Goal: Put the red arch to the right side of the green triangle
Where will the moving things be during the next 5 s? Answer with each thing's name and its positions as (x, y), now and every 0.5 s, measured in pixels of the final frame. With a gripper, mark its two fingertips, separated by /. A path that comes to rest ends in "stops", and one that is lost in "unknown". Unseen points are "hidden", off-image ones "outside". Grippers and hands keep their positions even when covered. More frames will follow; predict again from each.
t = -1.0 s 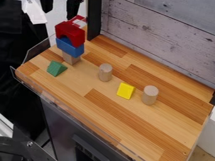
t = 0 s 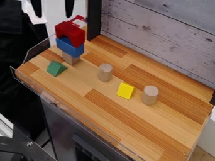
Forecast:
red arch block: (70, 33) (70, 33) (70, 33) (70, 33) (70, 33) (70, 34) (69, 34) (70, 36) (80, 44) (83, 68) (87, 83)
black robot gripper: (39, 17)/(69, 17) (49, 26)/(74, 21) (59, 27)/(82, 17) (59, 30)/(81, 20) (59, 34)/(79, 23) (61, 41)/(80, 28) (64, 43)/(79, 31) (66, 44)/(80, 35) (74, 53)/(91, 42) (77, 76)/(95, 67) (83, 91)/(99, 81)

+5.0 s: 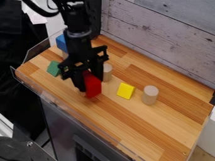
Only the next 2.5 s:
red arch block: (87, 83) (92, 88) stops
black robot gripper: (83, 91)/(99, 81) (87, 96)/(103, 86) (84, 98)/(106, 88) (76, 66)/(101, 59) (59, 26)/(88, 31) (55, 34)/(78, 41)

